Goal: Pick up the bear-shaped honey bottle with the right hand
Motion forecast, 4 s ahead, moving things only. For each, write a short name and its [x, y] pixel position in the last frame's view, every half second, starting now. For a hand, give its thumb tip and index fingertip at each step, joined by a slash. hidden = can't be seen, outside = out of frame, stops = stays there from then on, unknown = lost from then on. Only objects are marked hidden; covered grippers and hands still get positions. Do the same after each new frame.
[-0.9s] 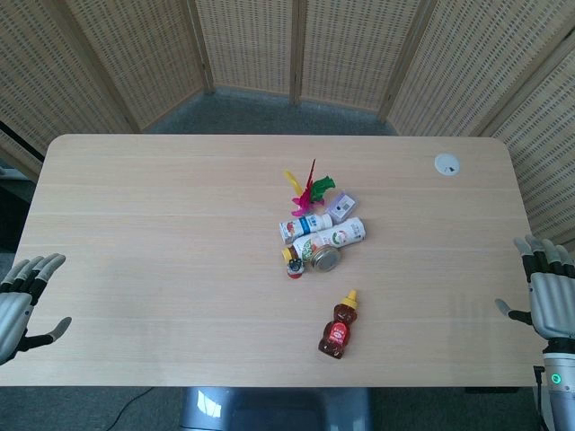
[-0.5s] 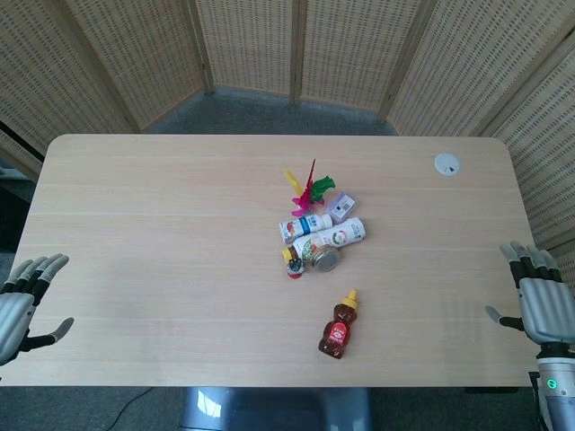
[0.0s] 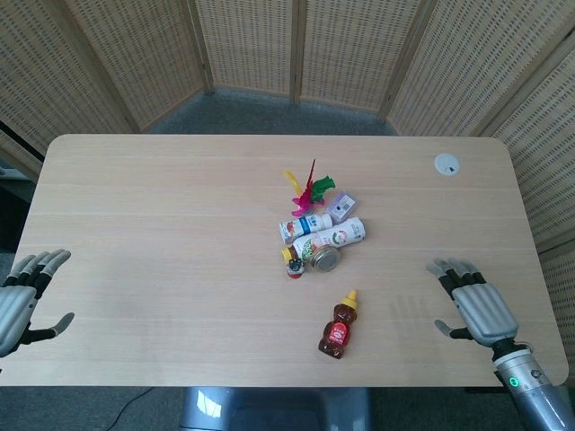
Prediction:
bear-shaped honey bottle: [340, 327] [340, 327] [340, 327] [340, 327] [340, 327] [341, 327] [352, 311] [359, 258] [364, 227]
left robot hand: [73, 314]/[69, 252] [73, 312]/[71, 251] [75, 312]/[74, 251] [76, 312]/[74, 251] [67, 316]/[63, 255] [58, 318]/[51, 257] [66, 319]/[59, 258] [66, 323]/[60, 262] [66, 326]/[60, 265]
right robot hand: [436, 321]/[428, 267] [402, 337]/[380, 288] [376, 349]/[344, 306] [360, 357]/[323, 320] [353, 362]/[314, 330] [344, 356]/[319, 334] [351, 339]/[329, 316] [351, 289]/[336, 260] [351, 260]/[340, 226]

